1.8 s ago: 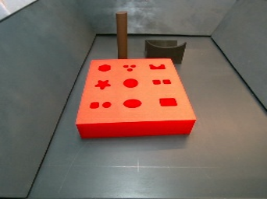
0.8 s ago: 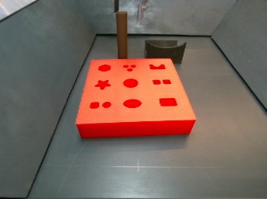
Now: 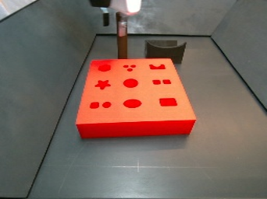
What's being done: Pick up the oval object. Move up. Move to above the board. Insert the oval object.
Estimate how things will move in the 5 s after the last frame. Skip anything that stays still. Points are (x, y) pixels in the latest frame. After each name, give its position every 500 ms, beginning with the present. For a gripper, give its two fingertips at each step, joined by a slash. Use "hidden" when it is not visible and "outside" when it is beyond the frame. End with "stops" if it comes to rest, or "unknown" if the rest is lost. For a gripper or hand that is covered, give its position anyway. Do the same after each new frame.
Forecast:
brown oval peg: (122, 37) (122, 37) (121, 36) (120, 35) (120, 34) (119, 28) (114, 13) (101, 2) (96, 0) (107, 0) (118, 0)
gripper: (122, 35)/(108, 27) (124, 30)/(113, 22) (125, 29)/(119, 24) (124, 28)/(119, 24) (123, 29)/(118, 25) (123, 22)/(118, 18) (117, 4)/(113, 1) outside outside outside outside

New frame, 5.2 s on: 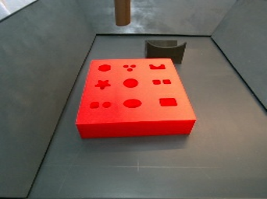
brown oval peg: (122, 0) (121, 0) (119, 0) (121, 0) (128, 8) (133, 28) (139, 49) (143, 58) (145, 59) (139, 66) (134, 68)
gripper: outside outside outside outside outside (144, 31)/(133, 24) (145, 49)/(139, 41) (147, 48)/(144, 40) (149, 51)/(147, 42) (142, 59)/(142, 50) (137, 61)/(136, 52)

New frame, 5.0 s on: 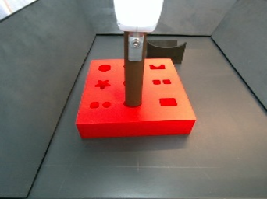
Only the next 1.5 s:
brown oval peg: (134, 68) (132, 75) (129, 82) (127, 88)
red board with shaped holes: (135, 95) (133, 96) (131, 97) (130, 98)
gripper: (137, 61)/(136, 52) (134, 66)/(133, 56) (130, 69)/(129, 58) (129, 81)/(129, 70)

